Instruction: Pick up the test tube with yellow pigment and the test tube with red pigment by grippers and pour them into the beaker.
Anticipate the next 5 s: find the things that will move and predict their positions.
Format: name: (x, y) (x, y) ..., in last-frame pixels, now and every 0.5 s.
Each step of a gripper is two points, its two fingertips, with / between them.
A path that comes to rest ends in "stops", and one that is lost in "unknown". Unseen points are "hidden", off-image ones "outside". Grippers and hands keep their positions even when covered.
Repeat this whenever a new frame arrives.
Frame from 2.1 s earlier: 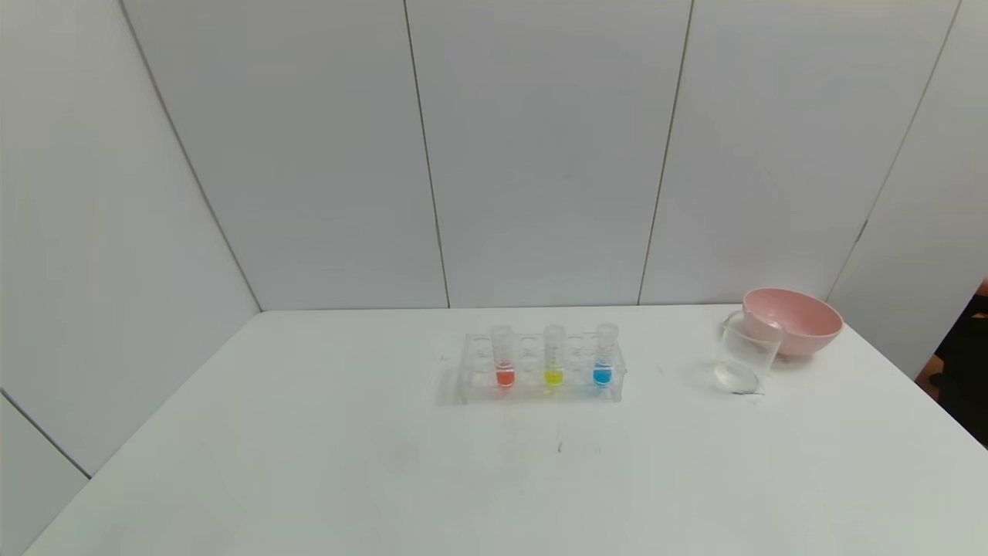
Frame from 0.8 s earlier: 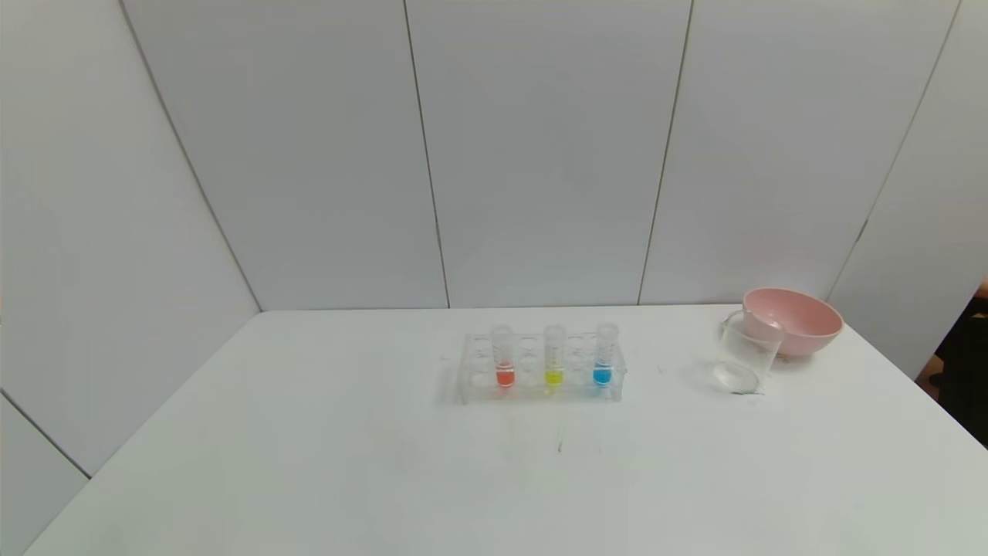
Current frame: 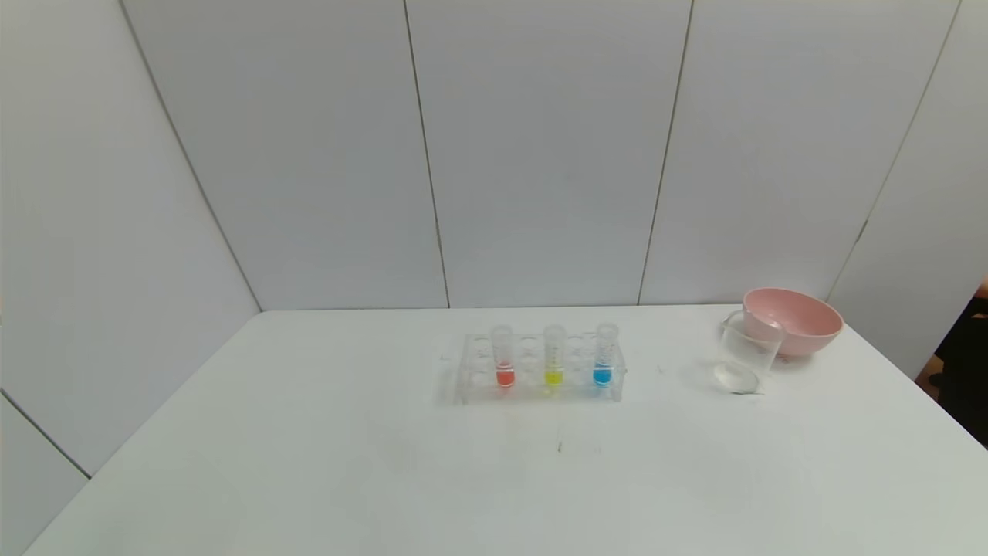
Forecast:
robot's right gripper: outside (885, 433)/(972, 414) (749, 439)/(828, 425) (616, 456)/(708, 433) (505, 423)/(593, 407) (453, 400)/(532, 387) (457, 374)/(527, 365) (467, 352)/(534, 347) (473, 346)/(537, 343) (474, 348)/(538, 345) (495, 347)/(517, 345)

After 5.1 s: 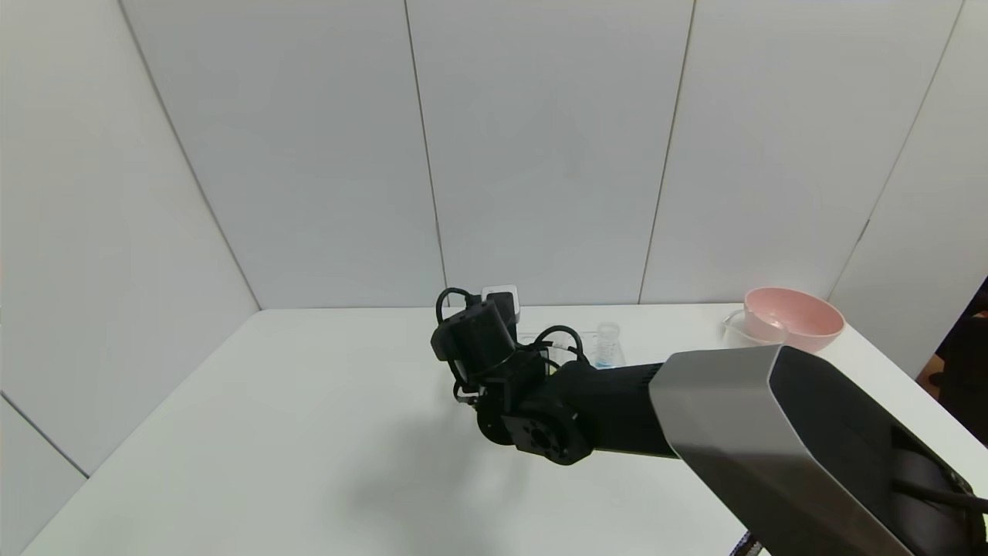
test tube with red pigment: hidden hidden hidden hidden hidden hidden (688, 355) (793, 331) (821, 314) (825, 300) (841, 304)
robot's right gripper: (498, 347)/(514, 345) (494, 347)/(511, 346) (491, 322)/(509, 320) (487, 307)/(506, 305) (492, 313)/(511, 311) (533, 353)/(553, 348) (678, 350)/(696, 344) (797, 323)/(811, 315) (812, 309)/(824, 299) (812, 292)/(824, 282) (832, 302)/(841, 288)

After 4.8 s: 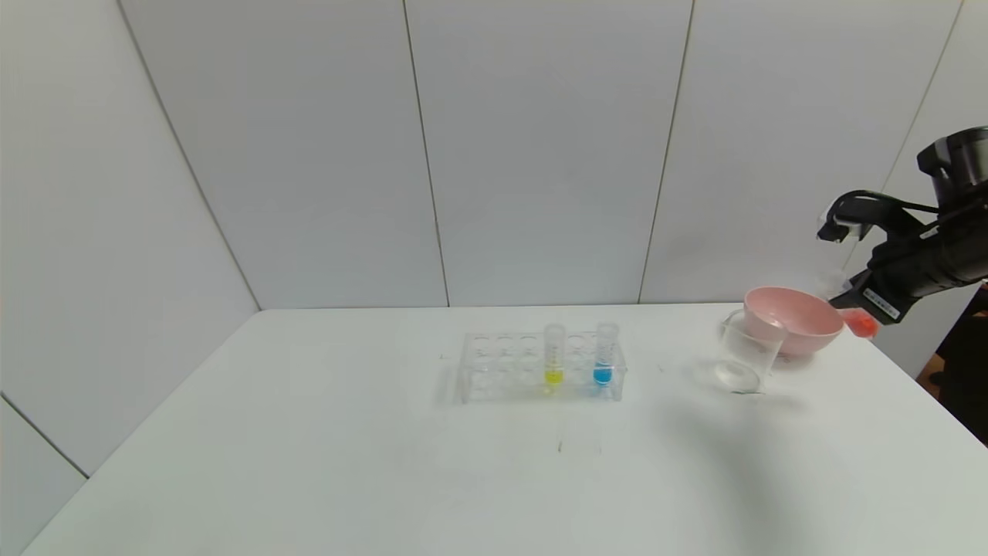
test tube with red pigment: (846, 304) (833, 303) (825, 302) (820, 304) (821, 303) (827, 300) (818, 293) (824, 288) (823, 281) (811, 277) (799, 273)
robot's right gripper: (832, 298)/(842, 286) (818, 298)/(826, 284) (809, 300)/(813, 285) (806, 305)/(808, 289) (811, 305)/(811, 289) (816, 303)/(815, 287) (811, 296)/(809, 279) (814, 292)/(810, 276) (815, 286)/(809, 269) (813, 284)/(807, 267) (788, 273)/(789, 256)

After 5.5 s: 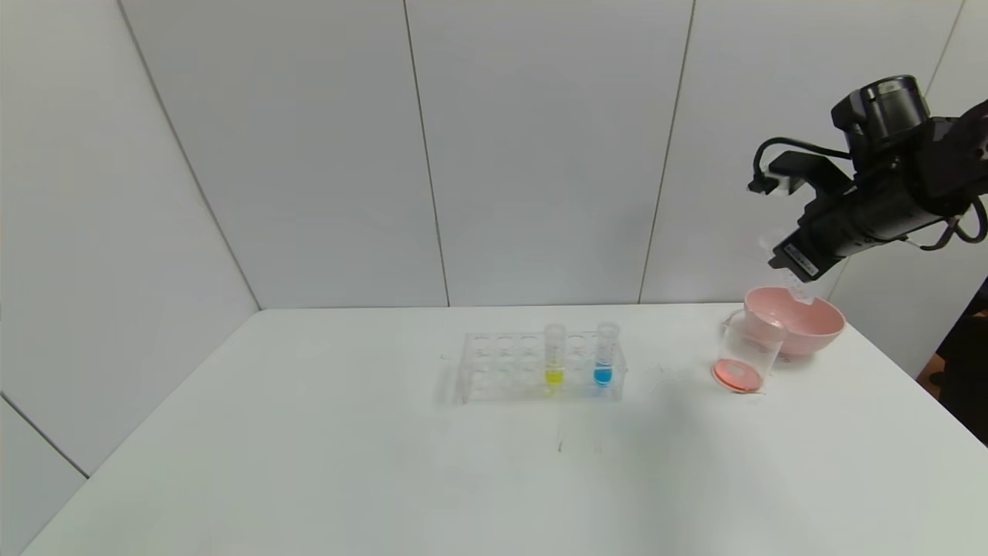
test tube with red pigment: (787, 269) (803, 268) (819, 267) (833, 267) (820, 286) (806, 305) (795, 322) stops
robot's right gripper: (776, 261)/(790, 251) (828, 263)/(845, 258) (863, 246)/(882, 244) (825, 259)/(841, 259) (795, 273)/(810, 273) (791, 275)/(805, 276) (782, 275)/(819, 277) (789, 254)/(841, 256) (776, 264)/(837, 264) (756, 318)/(822, 314) (731, 348)/(814, 348)

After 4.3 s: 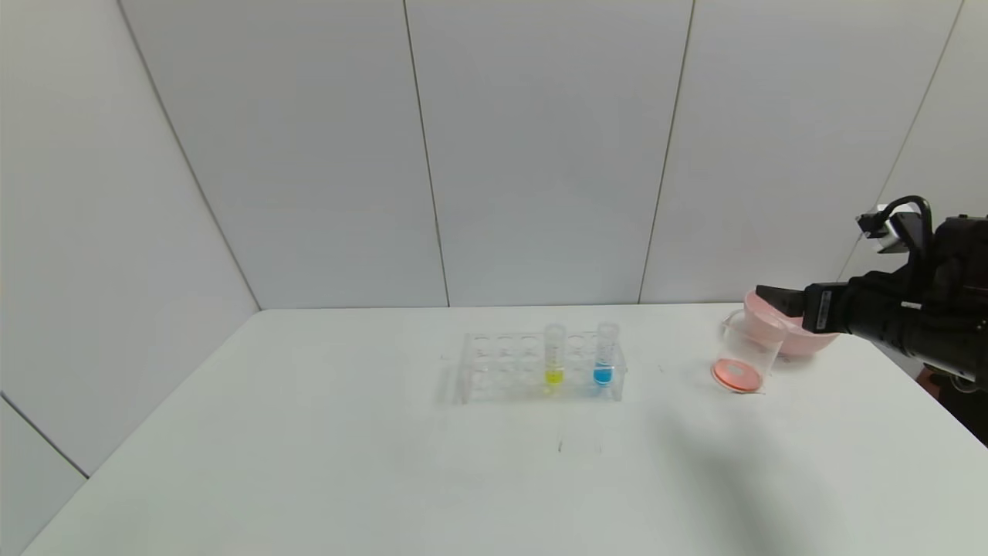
robot's right gripper: (764, 291)/(828, 290) (752, 332)/(828, 332) (689, 368)/(779, 365) (600, 371)/(687, 367) (544, 371)/(621, 366) (525, 353)/(594, 350) (523, 348)/(587, 344) (529, 340)/(591, 337) (530, 339)/(591, 337) (546, 341)/(569, 340) (548, 341)/(565, 341)

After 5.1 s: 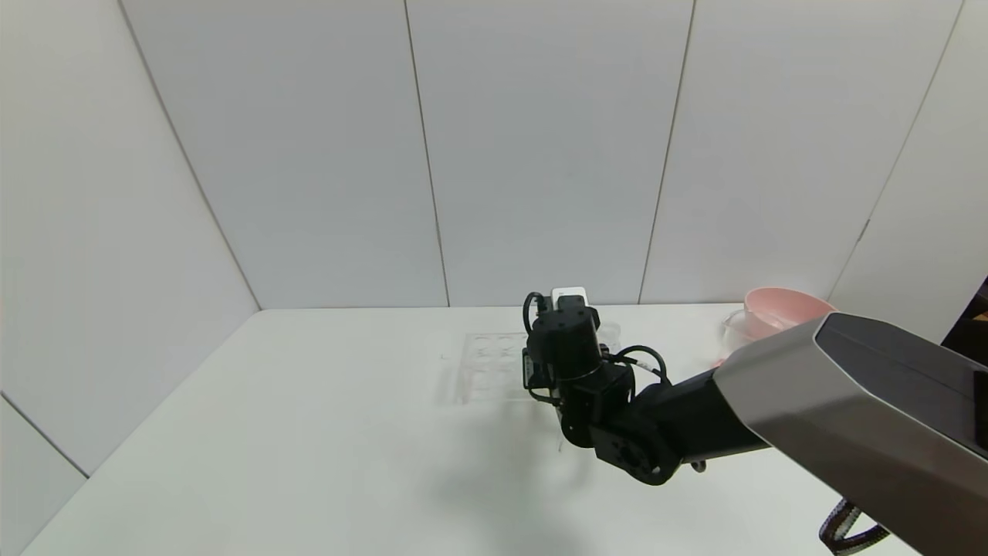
test tube with yellow pigment: hidden hidden hidden hidden (622, 365) (684, 367) (770, 356) (823, 338) (850, 334) (844, 316) (821, 310)
robot's right gripper: (549, 341)/(565, 340) (551, 319)/(569, 318) (553, 303)/(571, 302) (564, 303)/(583, 302) (588, 336)/(608, 332) (673, 354)/(690, 349) (764, 343)/(777, 335) (808, 327)/(819, 319) (835, 330)/(842, 320) (825, 311)/(831, 300) (802, 306)/(807, 293)

